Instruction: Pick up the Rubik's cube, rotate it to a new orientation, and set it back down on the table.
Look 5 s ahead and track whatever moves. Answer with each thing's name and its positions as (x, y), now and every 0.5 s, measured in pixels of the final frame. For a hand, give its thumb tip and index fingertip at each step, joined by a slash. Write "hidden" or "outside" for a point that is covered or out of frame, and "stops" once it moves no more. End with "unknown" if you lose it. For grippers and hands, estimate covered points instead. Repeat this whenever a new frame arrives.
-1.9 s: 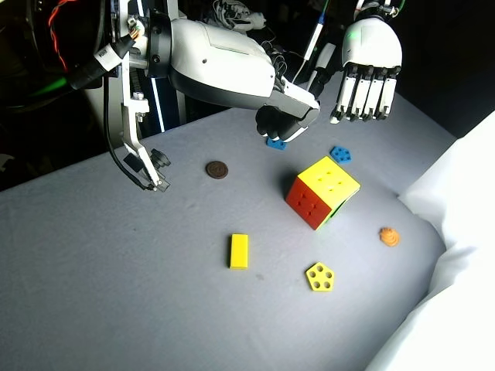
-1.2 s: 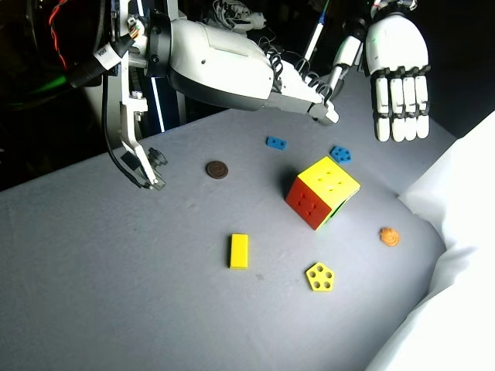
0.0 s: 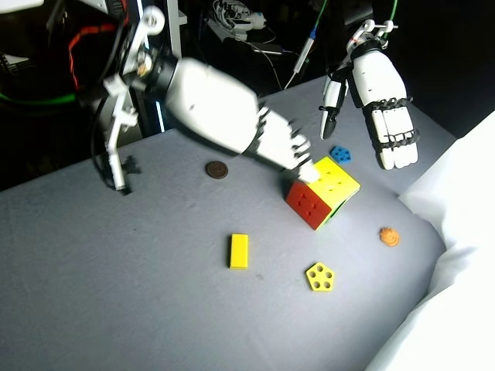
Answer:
Rubik's cube: (323, 192) (323, 192) (323, 192) (323, 192) (323, 192) (323, 192) (323, 192) (323, 193) (323, 194) (318, 182) (311, 169)
left robot hand: (251, 133)/(306, 162) (260, 144)/(316, 165) (258, 142)/(315, 158) (259, 142)/(316, 159) (257, 141)/(314, 157) (257, 140)/(313, 157) (257, 138)/(313, 155) (257, 137)/(312, 153) (257, 137)/(312, 153) (258, 128)/(315, 146) (265, 108)/(333, 123)
right robot hand: (325, 138)/(387, 168) (306, 145)/(361, 186) (309, 154)/(362, 196) (312, 164)/(363, 207) (311, 169)/(361, 213) (312, 173)/(359, 218) (312, 175)/(358, 220) (313, 173)/(358, 219) (313, 172)/(355, 217) (308, 159)/(351, 207) (303, 143)/(349, 194)

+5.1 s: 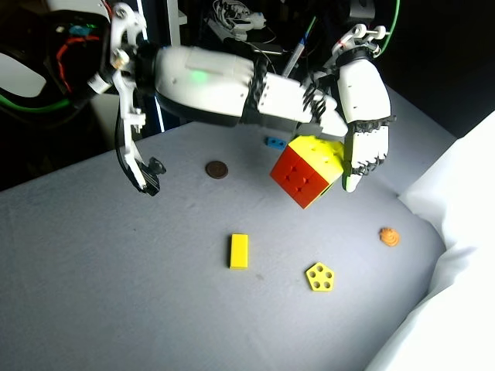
Rubik's cube: (310, 166) (315, 162) (317, 160) (326, 155) (327, 154) (325, 155) (325, 155) (325, 155) (326, 155) (328, 155) (330, 154)
left robot hand: (267, 104)/(337, 118) (271, 91)/(348, 117) (259, 102)/(318, 115) (275, 104)/(331, 111) (278, 108)/(330, 114) (277, 113)/(326, 119) (276, 117)/(323, 125) (275, 121)/(321, 128) (272, 124)/(319, 130) (270, 129)/(313, 133) (269, 133)/(308, 137)
right robot hand: (302, 139)/(349, 191) (305, 133)/(358, 185) (306, 130)/(361, 184) (314, 125)/(370, 178) (314, 124)/(371, 177) (313, 125)/(369, 178) (312, 125)/(368, 179) (312, 125)/(368, 179) (312, 127)/(368, 179) (311, 129)/(370, 179) (311, 132)/(372, 179)

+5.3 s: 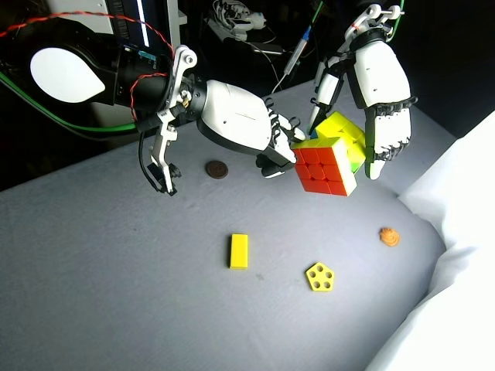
Rubik's cube: (331, 154) (333, 154) (335, 155) (337, 156) (339, 156) (341, 157) (344, 157) (346, 157) (348, 158) (349, 158) (333, 157)
left robot hand: (268, 136)/(304, 139) (269, 140)/(304, 143) (270, 144)/(304, 147) (272, 147)/(305, 149) (275, 149)/(308, 150) (278, 151)/(311, 151) (281, 152)/(314, 152) (284, 155)/(316, 154) (284, 158)/(316, 157) (283, 162)/(315, 161) (269, 138)/(307, 141)
right robot hand: (311, 133)/(373, 179) (312, 134)/(375, 178) (313, 134)/(377, 178) (314, 135)/(379, 178) (316, 135)/(382, 177) (318, 136)/(385, 177) (319, 137)/(389, 177) (322, 137)/(392, 177) (323, 138)/(394, 176) (325, 138)/(396, 176) (312, 132)/(376, 178)

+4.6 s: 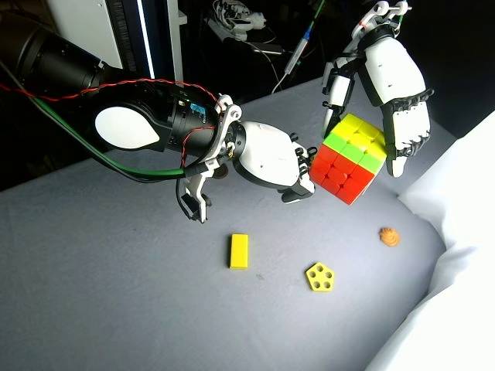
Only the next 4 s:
Rubik's cube: (349, 158) (329, 157) (323, 160) (313, 165) (303, 171) (294, 176) stops
left robot hand: (283, 162)/(315, 162) (265, 131)/(305, 136) (269, 104)/(315, 115) (278, 101)/(328, 117) (287, 98)/(342, 120) (296, 96)/(355, 122) (296, 95)/(356, 120) (289, 99)/(347, 125) (283, 109)/(334, 135)
right robot hand: (325, 138)/(396, 175) (309, 131)/(371, 179) (305, 134)/(364, 182) (297, 140)/(351, 187) (289, 146)/(337, 192) (281, 151)/(324, 197) (271, 149)/(328, 195) (275, 139)/(342, 187) (283, 115)/(345, 172)

